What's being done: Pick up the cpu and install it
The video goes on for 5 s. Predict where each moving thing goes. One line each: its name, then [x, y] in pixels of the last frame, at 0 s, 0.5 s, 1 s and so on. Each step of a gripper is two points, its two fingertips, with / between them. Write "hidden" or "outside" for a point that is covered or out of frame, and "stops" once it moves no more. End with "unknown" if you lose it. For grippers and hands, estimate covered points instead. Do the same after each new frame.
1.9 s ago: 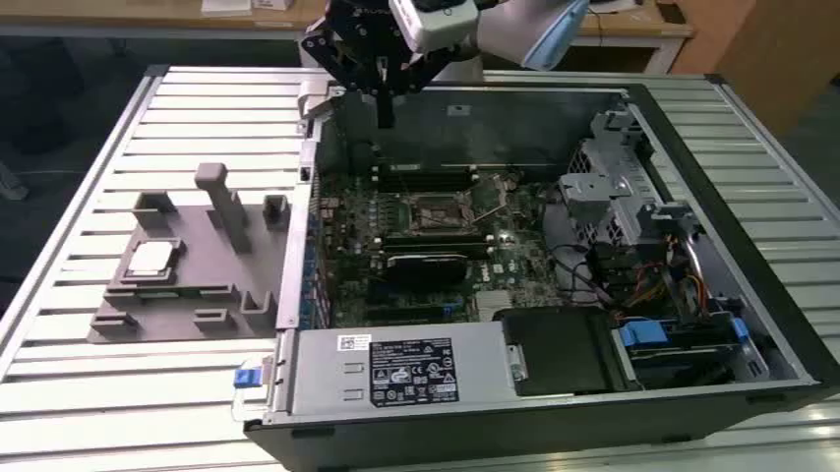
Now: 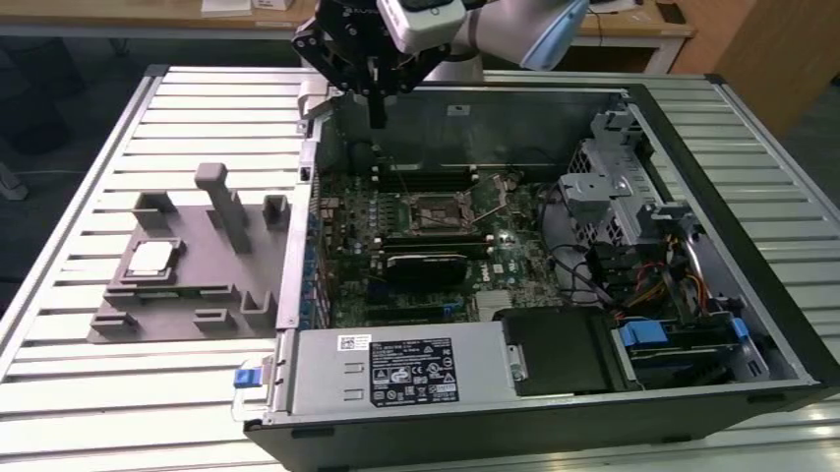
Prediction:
gripper: [380, 137]/[380, 137] [372, 137]/[371, 137] [365, 137]/[364, 137] [356, 137]/[355, 137] [346, 137]/[345, 137] [336, 137]/[335, 137] [323, 137]/[323, 137] [310, 137]/[309, 137] [297, 137]/[296, 137] [285, 137]/[284, 137] [273, 137]/[272, 137]

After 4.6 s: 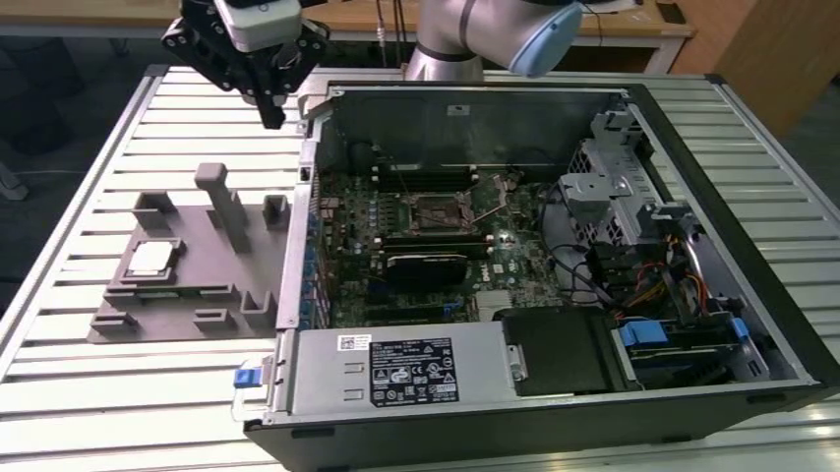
gripper: [282, 137]/[282, 137] [271, 137]/[270, 137] [260, 136]/[260, 136] [252, 136]/[252, 136] [244, 136]/[243, 136] [236, 137]/[236, 137] [229, 137]/[229, 137] [223, 138]/[222, 138] [216, 138]/[216, 138] [209, 139]/[209, 139] [201, 140]/[200, 140]

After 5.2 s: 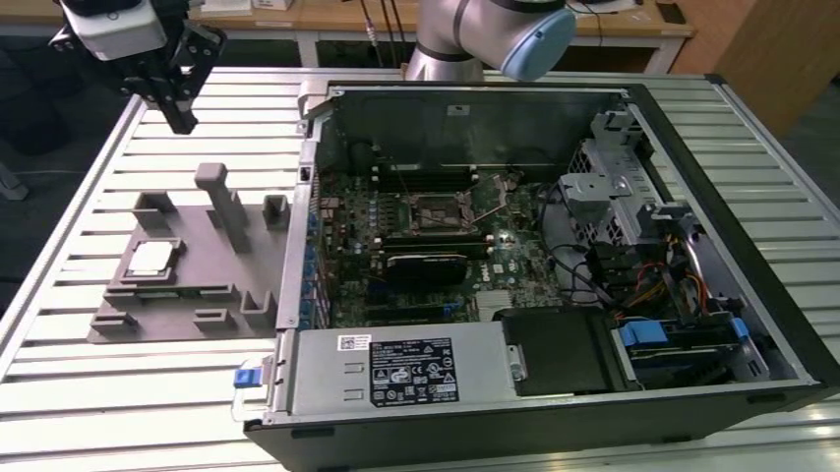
gripper: [197, 141]/[197, 141] [188, 142]/[188, 142] [180, 143]/[179, 143] [172, 145]/[172, 145] [169, 149]/[169, 149] [169, 155]/[168, 155] [168, 161]/[167, 161] [167, 165]/[167, 165] [166, 169]/[166, 169] [165, 173]/[165, 173] [164, 177]/[163, 177]

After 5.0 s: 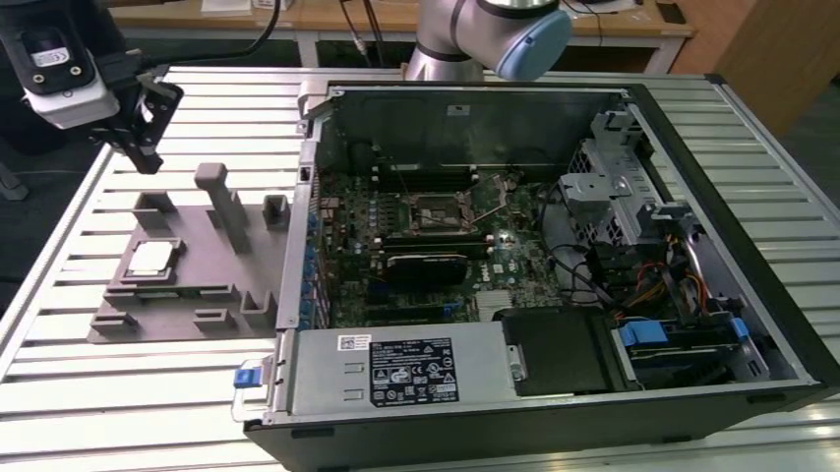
gripper: [164, 177]/[163, 177] [162, 181]/[162, 181] [161, 184]/[160, 184] [160, 188]/[159, 188] [158, 192]/[157, 192] [157, 193]/[156, 193] [157, 193]/[156, 193] [157, 195]/[156, 195] [156, 198]/[156, 198] stops

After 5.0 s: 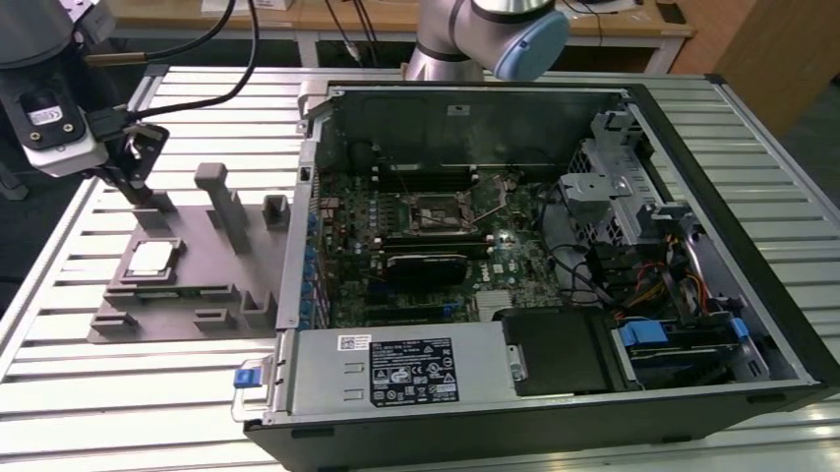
gripper: [154, 204]/[153, 204] [153, 206]/[152, 206] [151, 208]/[151, 208] [150, 210]/[149, 210] [148, 212]/[148, 212] [147, 214]/[147, 214] [147, 216]/[146, 216] [147, 219]/[147, 219] [147, 222]/[147, 222] stops

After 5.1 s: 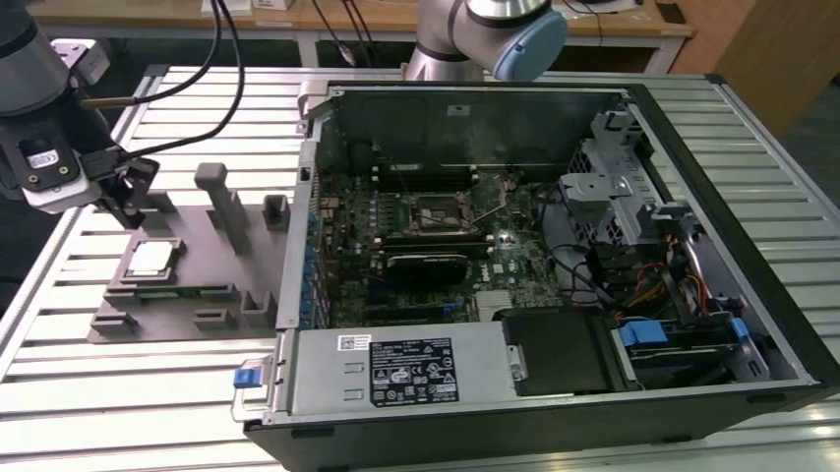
gripper: [147, 227]/[146, 227] [146, 229]/[145, 229] [146, 231]/[145, 231] [147, 234]/[146, 234] [148, 236]/[147, 236] [149, 238]/[149, 238] [152, 242]/[151, 242] [153, 246]/[153, 246] [154, 247]/[153, 247] stops

